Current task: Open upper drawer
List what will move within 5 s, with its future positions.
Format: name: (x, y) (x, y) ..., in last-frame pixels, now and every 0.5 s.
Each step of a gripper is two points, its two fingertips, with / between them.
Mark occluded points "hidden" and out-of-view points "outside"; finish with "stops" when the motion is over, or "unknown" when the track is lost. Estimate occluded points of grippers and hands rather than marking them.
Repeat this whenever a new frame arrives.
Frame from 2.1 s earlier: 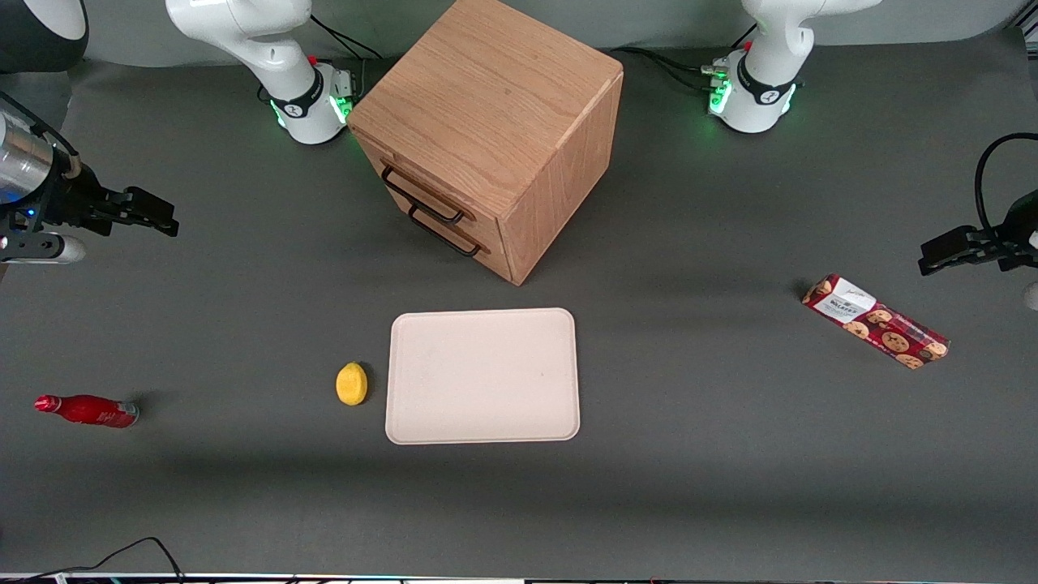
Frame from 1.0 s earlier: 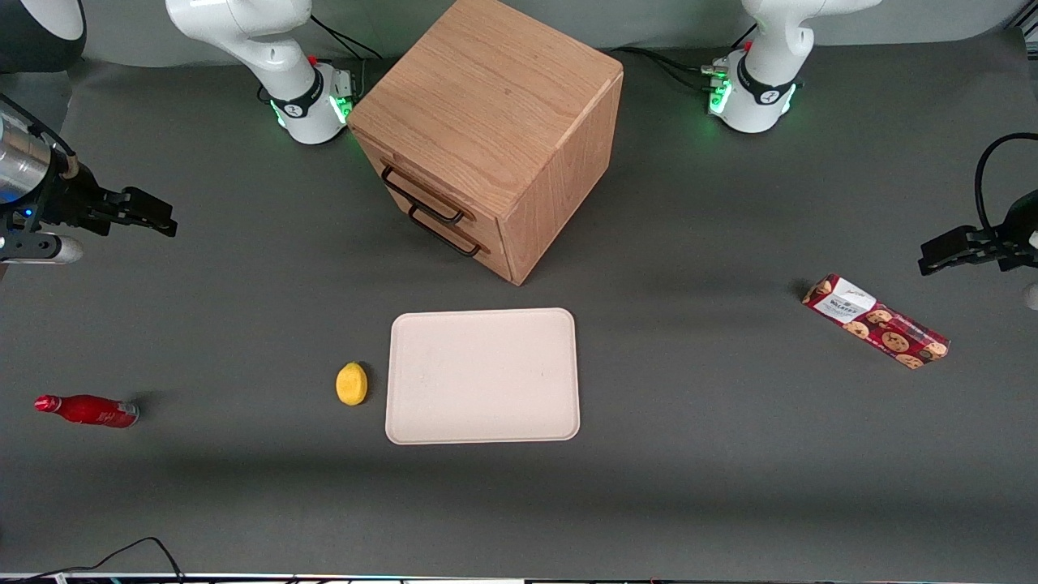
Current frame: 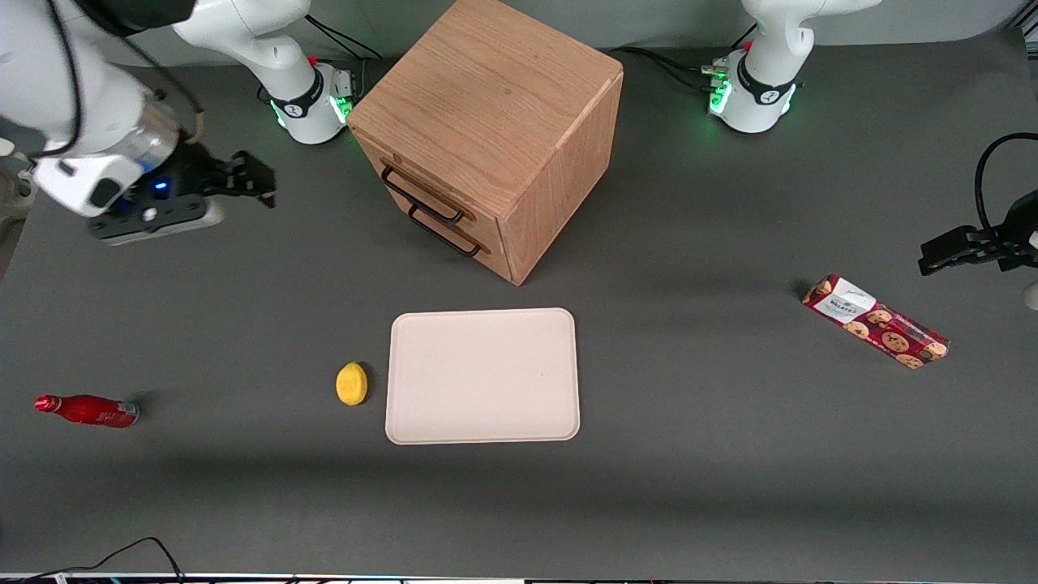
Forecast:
wooden upper drawer with black handle: (474, 148) (474, 148) (474, 148) (474, 148) (474, 148) (474, 148) (474, 148) (473, 149) (472, 150) (460, 164) (444, 184)
gripper: (210, 216)/(272, 202) (313, 178)/(371, 151) (348, 169)/(400, 134) (354, 203)/(391, 156) (358, 220)/(392, 176) (380, 233)/(412, 193) (387, 233)/(418, 194) (394, 232)/(424, 194) (394, 241)/(420, 200) (380, 260)/(404, 218) (363, 285)/(387, 241)

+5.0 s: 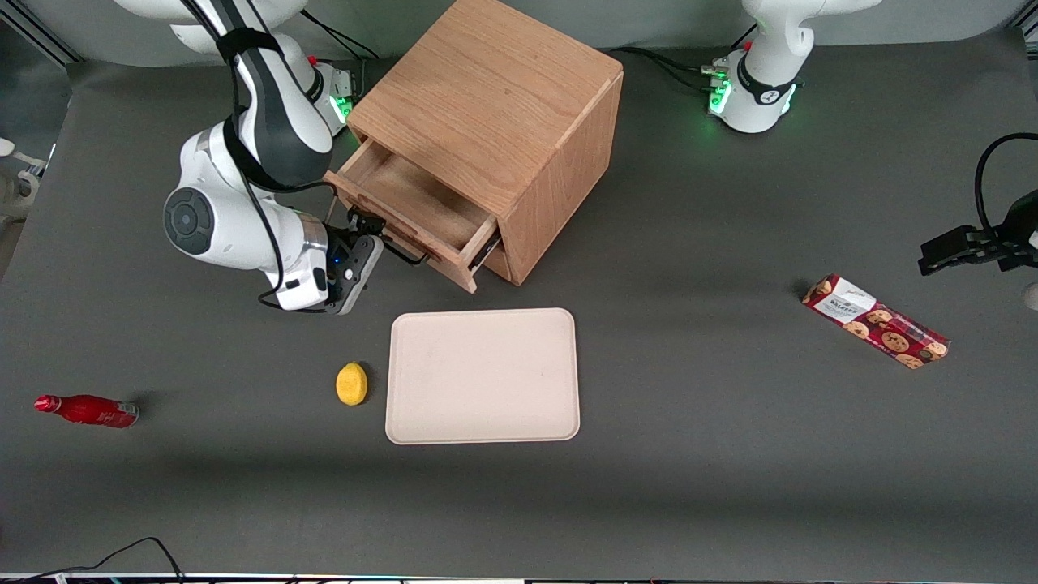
wooden upper drawer with black handle: (444, 183) (431, 198) (415, 217) (405, 228) (395, 239) stops
gripper: (364, 284)/(387, 240) (351, 306)/(374, 261) (332, 328)/(355, 283) (320, 342)/(342, 297) (307, 355)/(330, 309) (301, 359)/(323, 313) (303, 361)/(324, 314) (294, 335)/(314, 285) (230, 246)/(274, 210) (214, 204)/(273, 194) (143, 205)/(203, 209)

